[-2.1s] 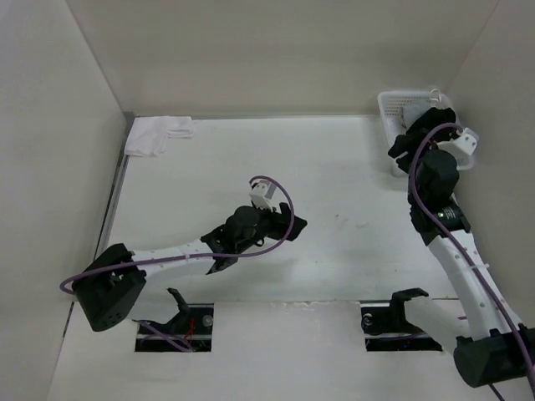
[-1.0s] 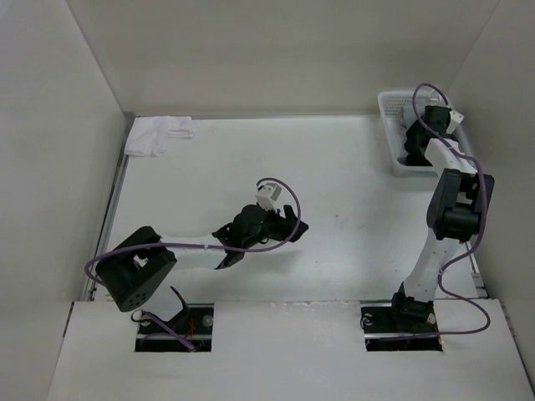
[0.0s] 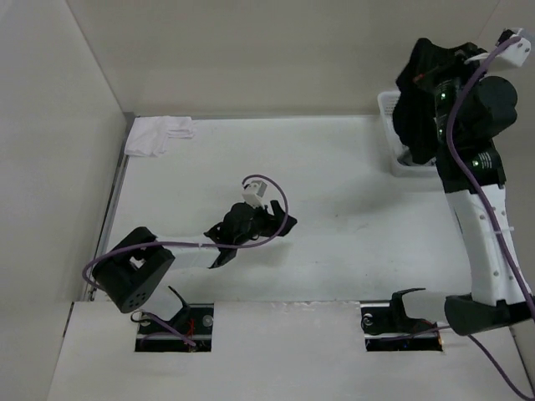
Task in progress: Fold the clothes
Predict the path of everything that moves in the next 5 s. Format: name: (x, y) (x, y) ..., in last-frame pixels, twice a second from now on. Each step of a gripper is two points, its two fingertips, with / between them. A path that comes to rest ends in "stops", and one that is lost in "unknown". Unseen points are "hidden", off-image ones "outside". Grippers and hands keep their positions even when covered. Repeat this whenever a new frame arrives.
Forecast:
black tank top: (422, 100) (293, 229) (290, 242) (291, 243) (302, 232) (296, 206) (292, 205) (289, 211) (278, 204) (274, 201) (274, 201)
robot's left gripper: (279, 217)/(295, 219) (212, 191)/(226, 183) (236, 213)/(248, 211) (270, 219)/(289, 225) (295, 232)/(300, 235) (266, 186)/(268, 187) (235, 192)/(237, 193) (234, 173)/(237, 173) (215, 145)/(226, 139) (211, 226)/(220, 222) (211, 254)/(218, 249)
robot's right gripper: (429, 42)/(429, 42) (274, 190)/(283, 185) (316, 223)/(327, 225) (328, 220)/(342, 226) (340, 197)/(340, 197) (357, 164)/(357, 164) (357, 164)/(357, 164) (316, 104)/(316, 104) (315, 119)/(323, 121) (308, 216)/(311, 217) (313, 222)/(319, 222)

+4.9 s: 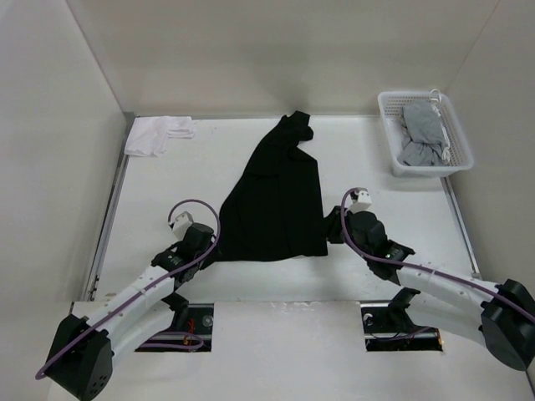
black tank top: (274, 201) (274, 201) (274, 201) (274, 201) (274, 201) (275, 199) (284, 179) (293, 173) (288, 163) (271, 85) (267, 147)
robot's left gripper: (211, 254)/(218, 250) (214, 259)/(220, 256) (215, 259)/(218, 257) (212, 246)/(214, 245) (213, 244)/(215, 242) (213, 235)/(215, 233) (156, 135)/(158, 133) (111, 83)/(113, 82) (180, 85)/(182, 84) (132, 35)/(134, 33) (182, 176)/(185, 174)
robot's right gripper: (314, 222)/(319, 223) (316, 224)/(324, 225) (321, 232)/(332, 235) (324, 245)/(336, 248) (324, 248)/(328, 250) (327, 238)/(327, 238) (415, 133)/(415, 133) (466, 49)/(466, 49) (370, 56)/(370, 56) (404, 11)/(404, 11) (361, 177)/(361, 177)

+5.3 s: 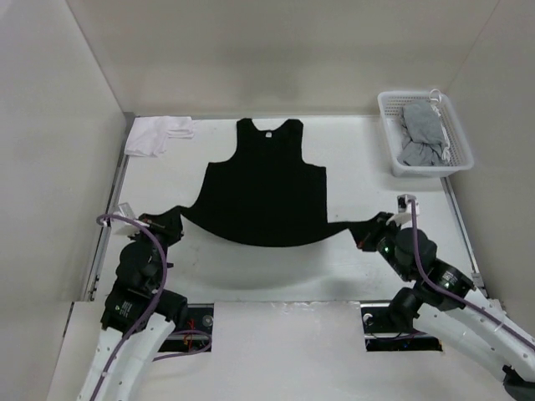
black tank top: (264, 190) (264, 196) (267, 172) (268, 161) (268, 162) (268, 164) (266, 165) (264, 166) (264, 170) (262, 206) (259, 242)
robot's left gripper: (176, 207)/(178, 206) (190, 204)/(192, 202) (185, 131)/(187, 129) (193, 159)/(199, 154) (201, 206)/(209, 199) (203, 198)/(205, 194) (198, 200)/(199, 198) (198, 200)/(199, 198) (198, 200)/(199, 198) (179, 170)/(180, 169) (143, 194)/(145, 193)
robot's right gripper: (347, 222)/(347, 222) (339, 219)/(339, 219) (341, 122)/(341, 122) (329, 136)/(337, 141) (328, 187)/(332, 190) (331, 192)/(340, 199) (327, 197)/(333, 203) (325, 198)/(328, 201) (326, 201)/(326, 201) (342, 187)/(342, 187) (388, 198)/(388, 198)

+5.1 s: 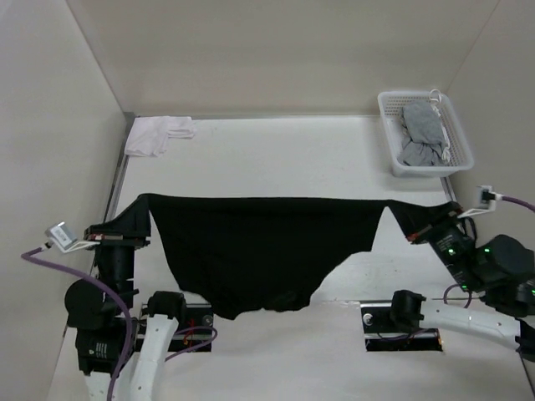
black tank top: (259, 246) (272, 228) (266, 197) (266, 207) (267, 215) (267, 216) (267, 216) (282, 218) (276, 218) (267, 218) (258, 218)
robot's left gripper: (143, 194)/(145, 193) (191, 197)/(193, 195) (194, 163)/(196, 161) (189, 194)/(191, 193) (191, 232)/(193, 230) (190, 221)/(193, 217) (216, 214)/(220, 211) (227, 210)/(231, 207) (220, 203)/(224, 200) (199, 202)/(204, 197) (237, 208)/(244, 204)
robot's right gripper: (388, 198)/(388, 198) (342, 175)/(342, 175) (338, 156)/(338, 156) (343, 200)/(343, 200) (341, 230)/(341, 230) (336, 225)/(346, 232) (327, 222)/(327, 222) (342, 206)/(342, 206) (276, 190)/(276, 190) (229, 215)/(241, 213) (303, 216)/(303, 216)

